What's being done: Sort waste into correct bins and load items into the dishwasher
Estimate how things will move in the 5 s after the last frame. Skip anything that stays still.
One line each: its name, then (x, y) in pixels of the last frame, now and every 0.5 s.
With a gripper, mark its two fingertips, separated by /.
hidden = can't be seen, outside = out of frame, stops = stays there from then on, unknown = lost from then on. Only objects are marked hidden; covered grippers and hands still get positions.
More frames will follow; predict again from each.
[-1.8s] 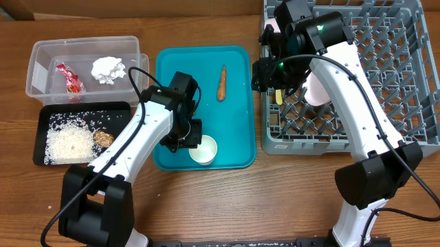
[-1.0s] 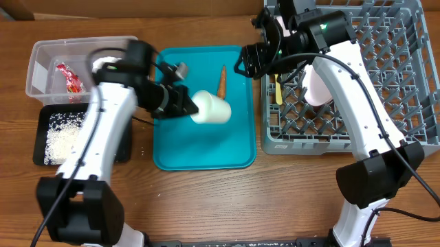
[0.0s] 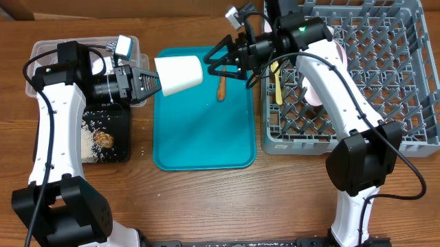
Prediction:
white cup: (179, 74) (179, 72) (181, 71) (184, 71) (189, 70) (205, 65) (249, 73) (293, 81) (290, 80) (286, 86) (282, 93)
robot's left gripper: (170, 78)/(170, 78) (170, 75)/(170, 75) (175, 75)/(175, 75) (178, 76)/(178, 76) (179, 77)/(179, 77) (180, 79)/(180, 76) (172, 86)/(177, 84) (156, 91)/(166, 87) stops
robot's right gripper: (209, 73)/(204, 62) (203, 78)/(196, 66) (195, 84)/(187, 71) (194, 80)/(184, 63) (193, 78)/(185, 64) (220, 55)/(217, 46) (264, 62)/(279, 64) (289, 75)/(310, 76) (283, 73)/(304, 74) (279, 79)/(302, 80) (273, 71)/(306, 74)

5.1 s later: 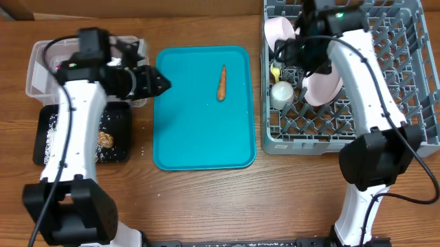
small orange carrot: (221, 84) hidden hidden hidden hidden hidden (75, 128) (80, 136) (84, 143) (88, 149) (88, 149)
robot's left gripper: (161, 87)/(173, 84) (215, 77)/(240, 86) (214, 90)/(229, 93) (215, 93)/(221, 95) (174, 72)/(183, 72) (105, 104)/(114, 102) (76, 142)/(85, 136) (89, 147)/(96, 141) (102, 93)/(130, 79) (164, 74)/(199, 67) (169, 75)/(204, 68)
robot's right gripper: (275, 63)/(309, 67) (291, 53)/(327, 59) (291, 53)/(327, 60) (291, 54)/(327, 60) (292, 53)/(327, 59) (291, 53)/(327, 59) (291, 51)/(327, 57) (291, 51)/(327, 58) (292, 54)/(327, 60) (295, 54)/(334, 60) (311, 74)/(353, 67)

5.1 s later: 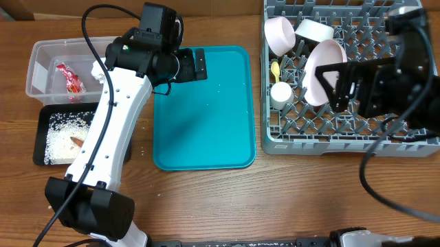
robot's left gripper: (169, 75)/(203, 68) (169, 75)/(204, 68) (169, 75)/(204, 68) (169, 75)/(204, 68) (169, 75)/(204, 68) (162, 43)/(200, 42) (109, 95)/(150, 95) (115, 135)/(153, 136) (117, 146)/(154, 144) stops
robot's right gripper: (318, 73)/(363, 65) (349, 77)/(400, 70) (320, 132)/(358, 128) (318, 139)/(354, 135) stops

